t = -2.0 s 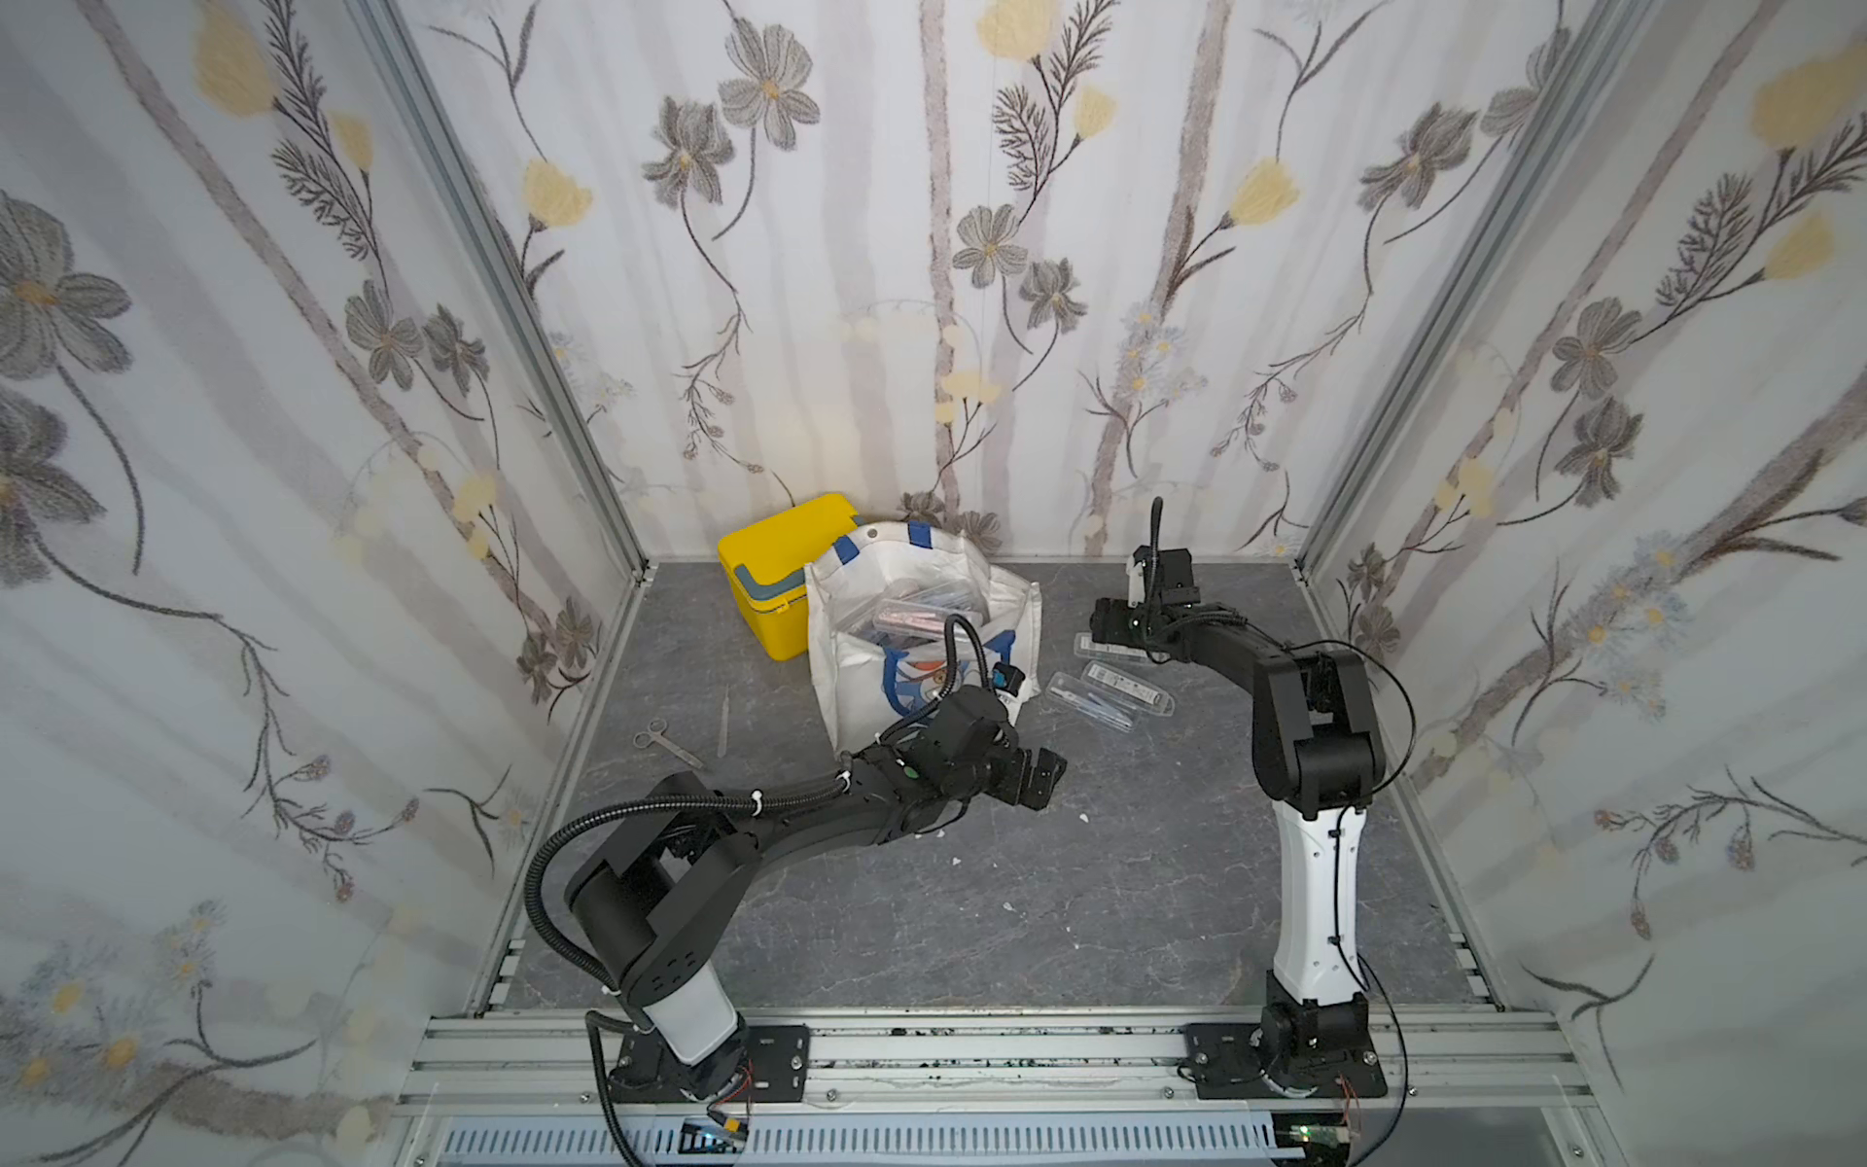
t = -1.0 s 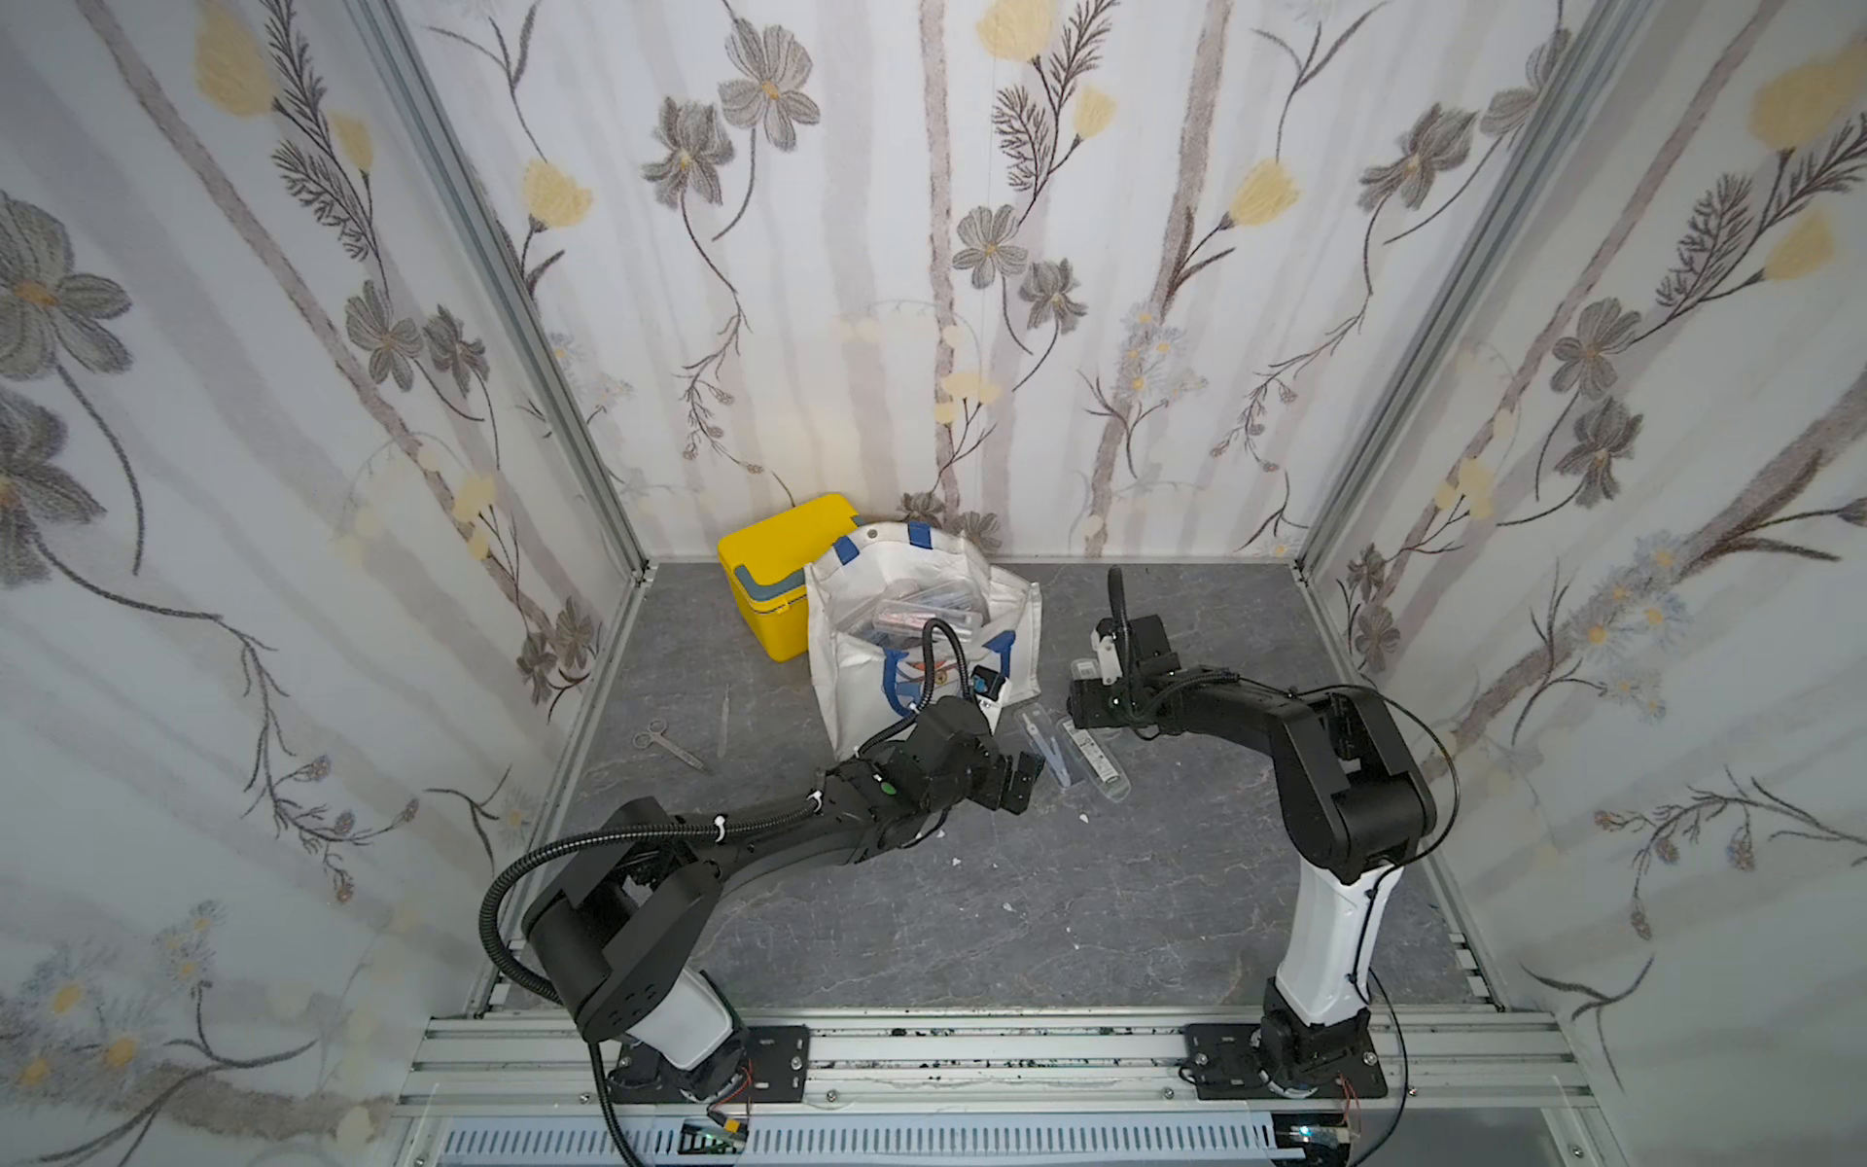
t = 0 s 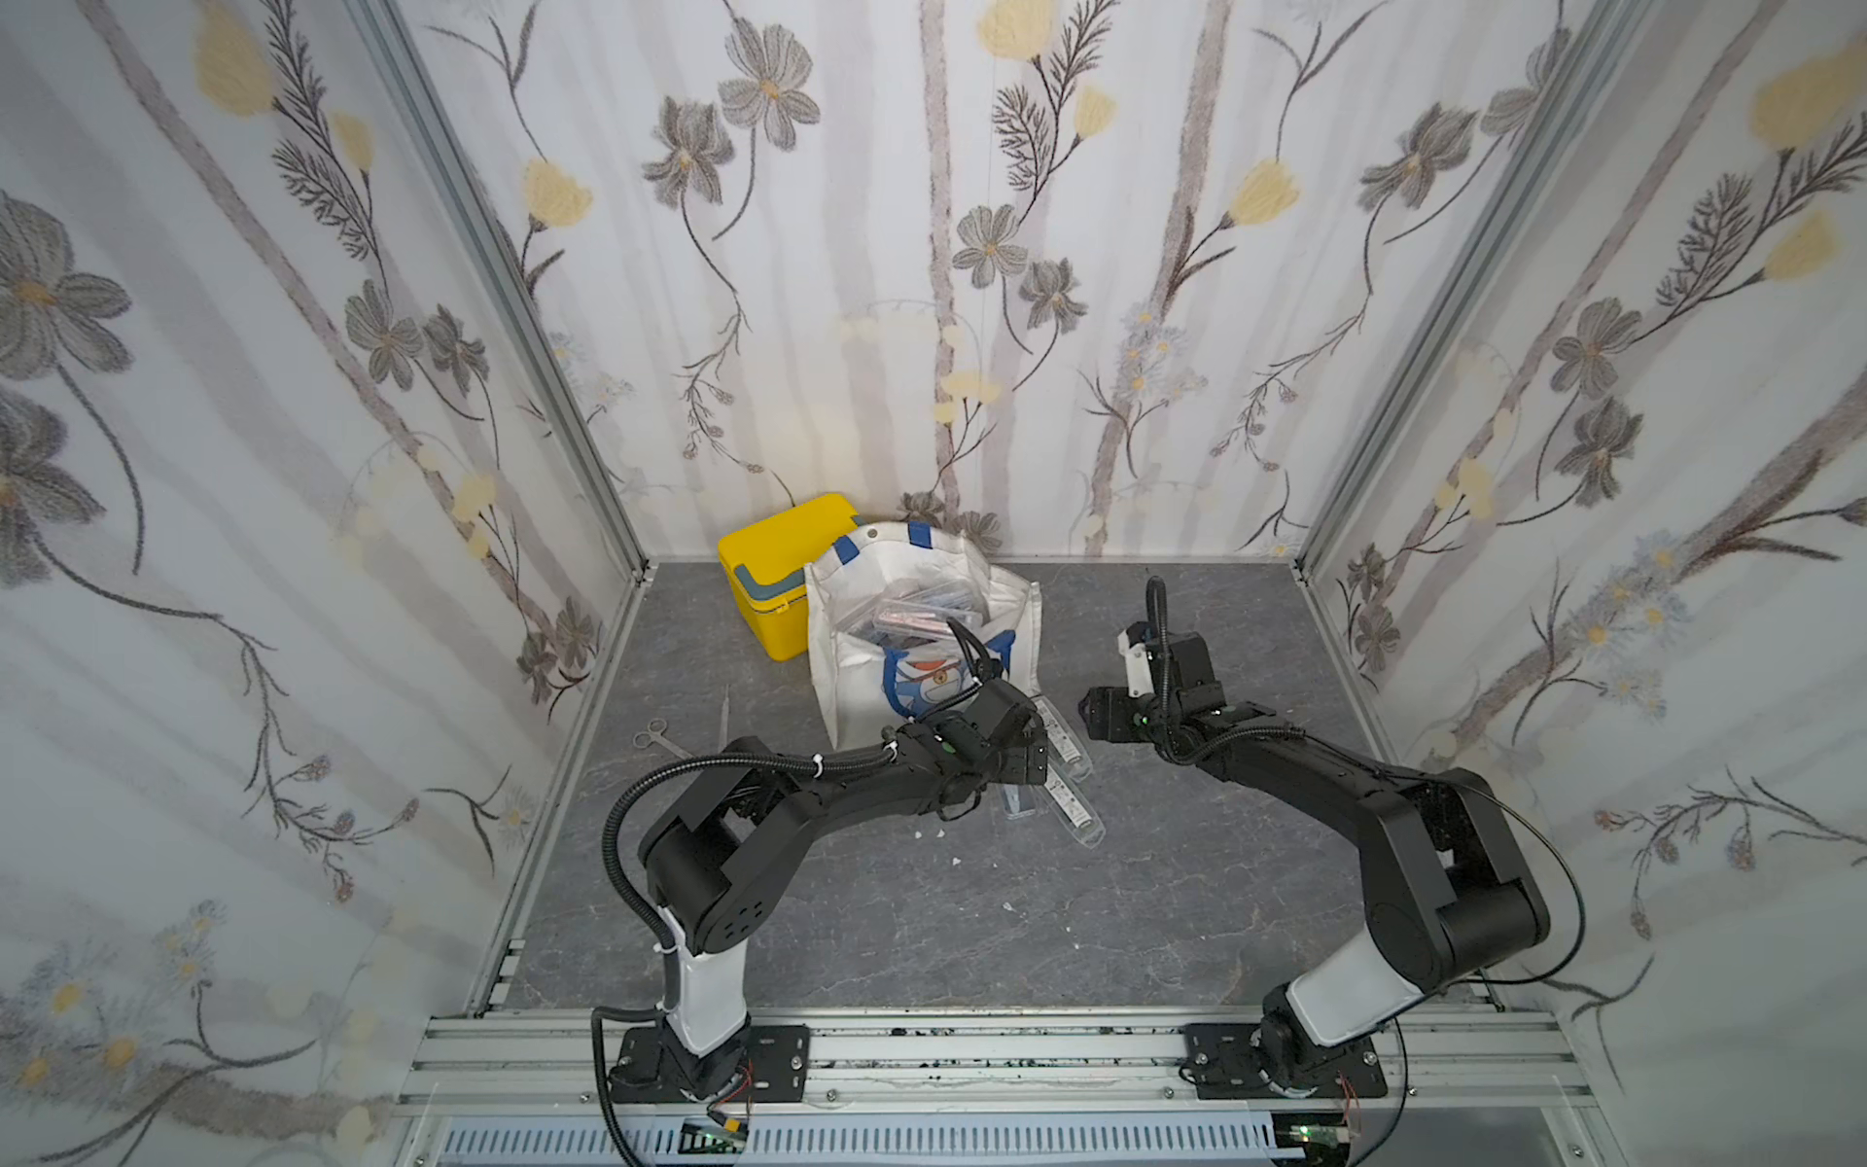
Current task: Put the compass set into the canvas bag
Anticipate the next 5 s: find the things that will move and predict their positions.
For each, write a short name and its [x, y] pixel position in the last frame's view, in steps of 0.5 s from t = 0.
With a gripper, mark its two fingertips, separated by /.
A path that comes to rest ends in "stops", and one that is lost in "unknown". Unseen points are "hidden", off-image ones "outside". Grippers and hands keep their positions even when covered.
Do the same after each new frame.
clear compass case with blue contents: [1012, 779] [1003, 783] [994, 789] [987, 793] [986, 794] [998, 787] [1026, 709] [976, 578] [936, 562] [947, 599] [944, 614]
left gripper: [1033, 764]/[1001, 779] [1024, 773]/[988, 784] [1014, 778]/[979, 787] [1008, 786]/[973, 795] [1004, 792]/[974, 799] [1014, 791]/[989, 795] [1034, 733]/[1013, 727] [984, 606]/[961, 598] [944, 588]/[924, 579] [953, 612]/[932, 601] [952, 614]/[923, 599]

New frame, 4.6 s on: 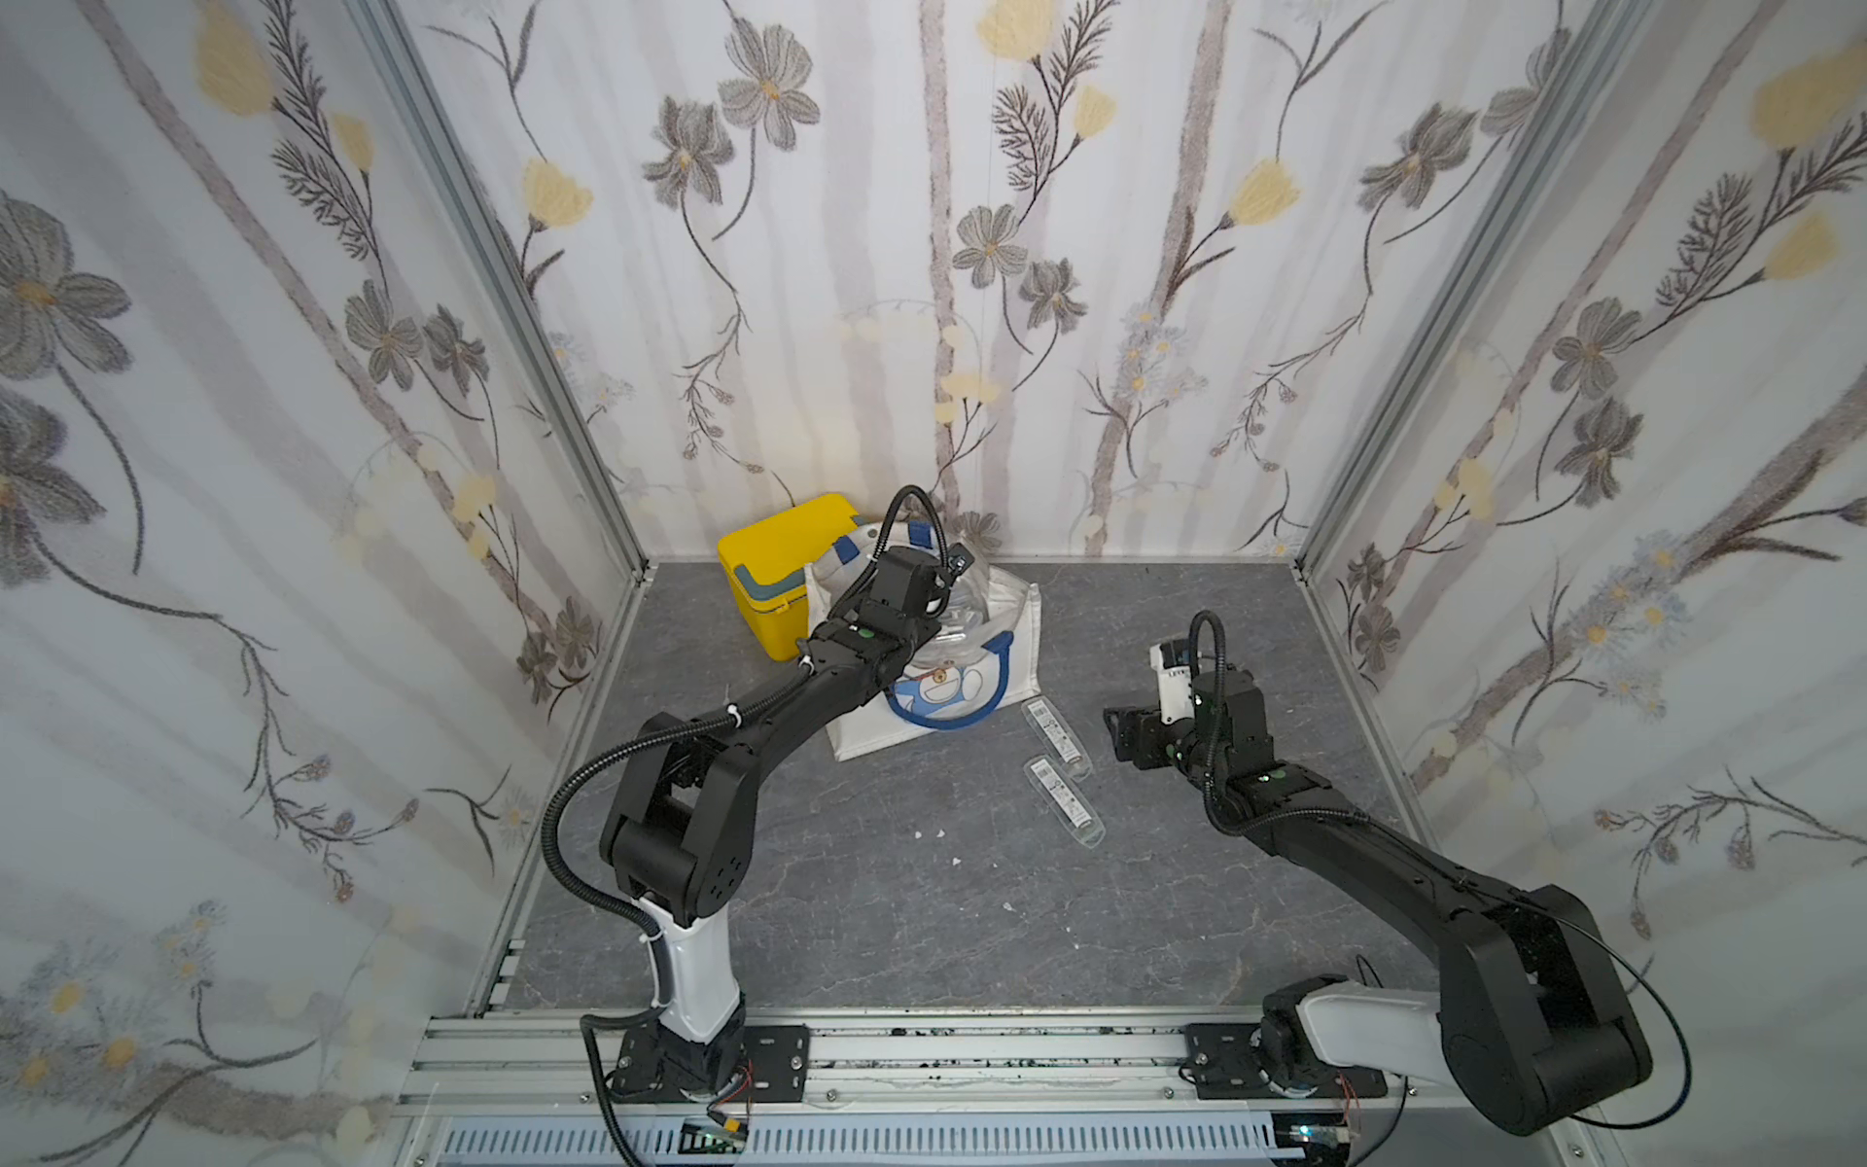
clear compass case with white label: [1068, 802] [1068, 802] [1068, 802] [1068, 802] [1068, 802] [1063, 803] [1048, 800] [1026, 782] [975, 687] [952, 573] [937, 599]
left gripper: [954, 616]/[933, 604] [951, 612]/[922, 596] [945, 587]/[921, 592] [935, 580]/[924, 632] [906, 622]/[903, 680] [886, 651]/[889, 713] [881, 654]/[885, 718] [874, 654]/[879, 720] [845, 651]/[856, 721] stops
right gripper: [1106, 715]/[1117, 759] [1103, 709]/[1117, 756] [1097, 710]/[1112, 757] [1079, 728]/[1098, 765] [1060, 776]/[1083, 784] [1044, 809]/[1070, 797] [1034, 805]/[1056, 793] [1011, 788]/[1029, 774] [966, 707]/[981, 689] [944, 597]/[958, 579] [939, 614]/[951, 596]

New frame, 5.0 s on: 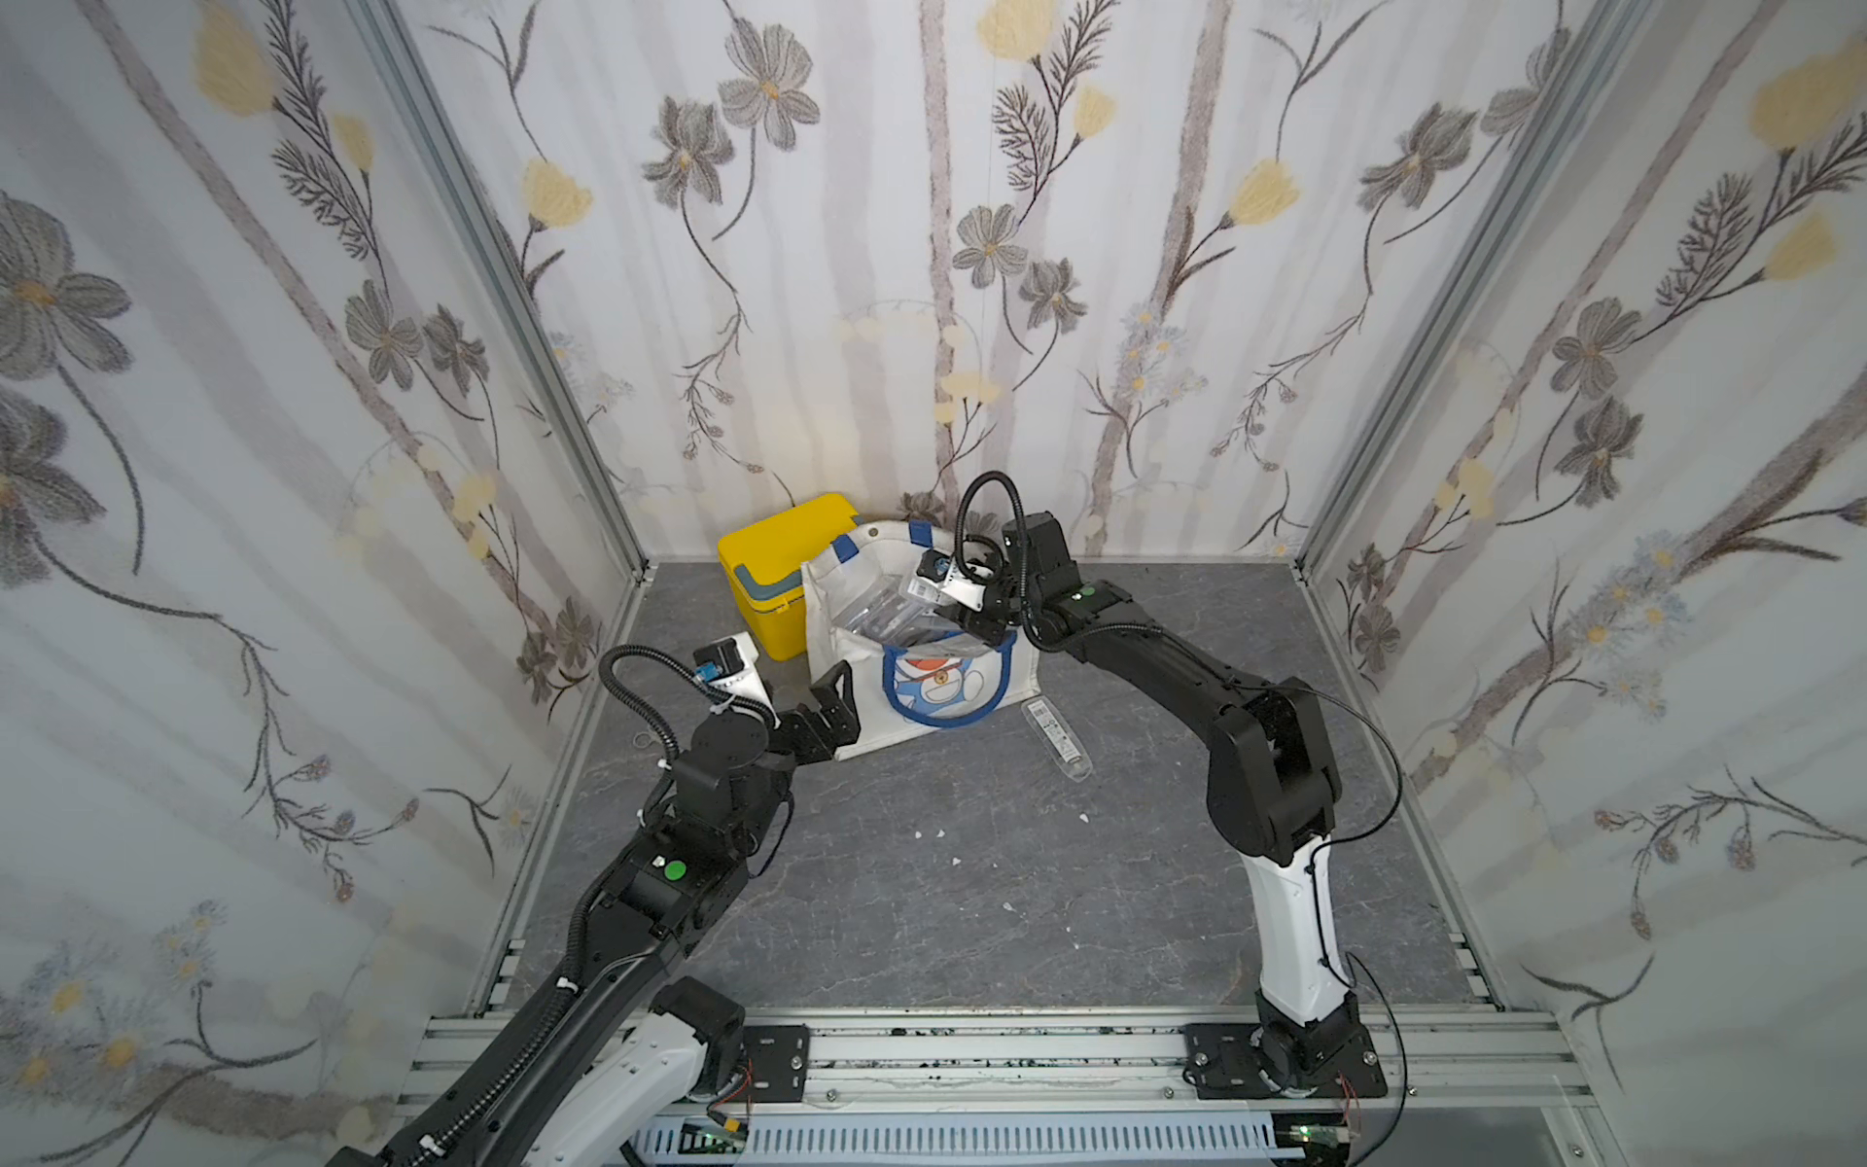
slim clear compass case: [1059, 735] [1059, 735] [1059, 735] [1059, 735] [1059, 735] [1059, 735] [1059, 735] [1057, 735] [1056, 735] [1056, 735] [1068, 694]
left gripper: [846, 662]/[858, 732] [852, 662]/[863, 732] [855, 664]/[865, 735] [874, 675]/[874, 747] [903, 686]/[893, 757] [930, 696]/[913, 764] [957, 707]/[933, 772] [960, 707]/[934, 773] [957, 706]/[931, 775] stops
right gripper: [939, 616]/[951, 598] [946, 621]/[957, 591] [963, 603]/[975, 581] [980, 582]/[1006, 615] [1012, 615]/[1037, 650] [1027, 672]/[1054, 687] [1041, 730]/[1070, 725] [1042, 743]/[1069, 732] [1044, 744]/[1068, 732] [1044, 744]/[1068, 732] [1053, 706]/[1077, 694]

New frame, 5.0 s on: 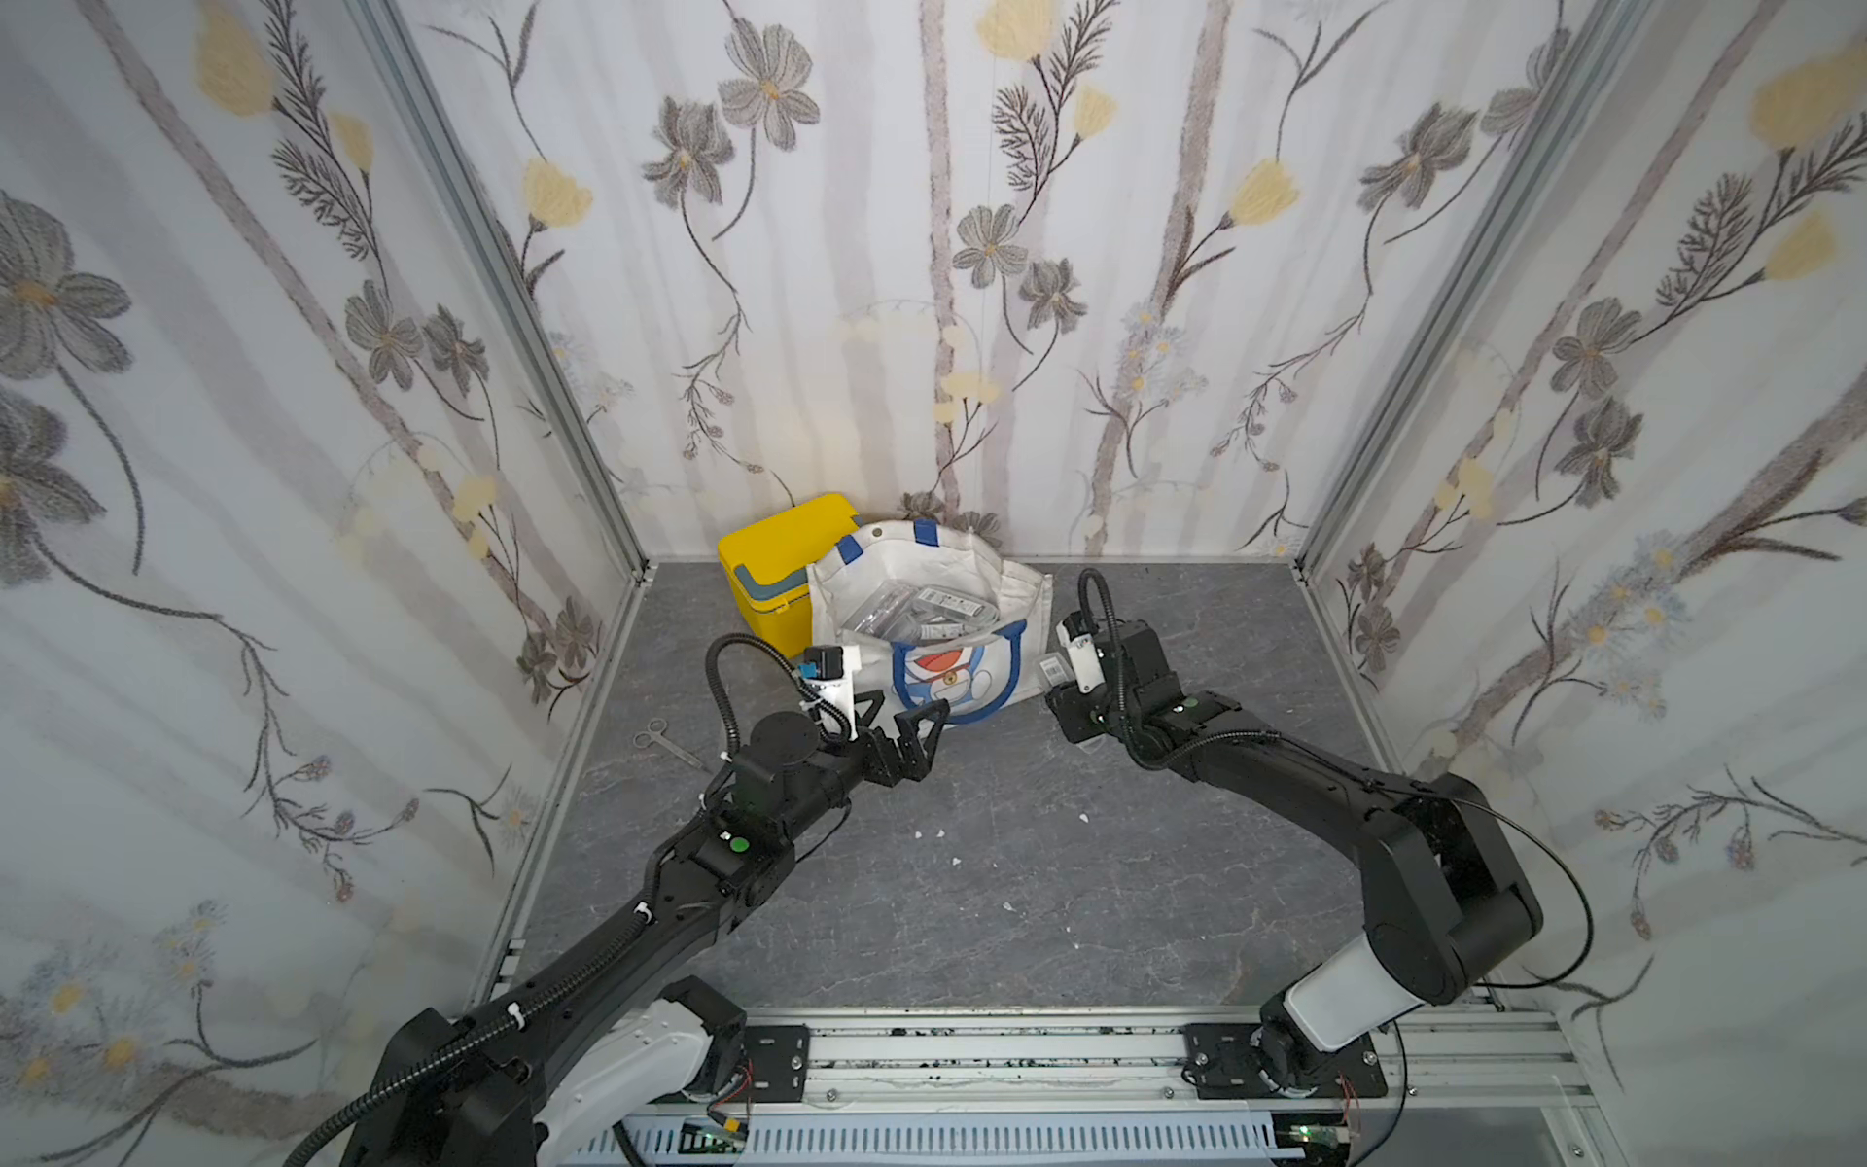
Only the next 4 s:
slim clear compass case: [1068, 694] [1053, 595] [1006, 602] [959, 609] [931, 613] stops
left gripper: [945, 700]/[925, 770] [925, 709]/[907, 782] [915, 711]/[899, 785] [905, 713]/[892, 789] [876, 712]/[872, 784] [821, 705]/[834, 768] [766, 698]/[796, 751] [740, 693]/[777, 741] [756, 691]/[785, 741]
right gripper: [1053, 706]/[1077, 694] [1039, 619]/[1062, 604] [997, 623]/[1016, 606] [955, 627]/[970, 608] [964, 643]/[974, 631] [1046, 676]/[1052, 685] [1129, 710]/[1131, 738] [1185, 728]/[1182, 773] [1199, 726]/[1190, 779]

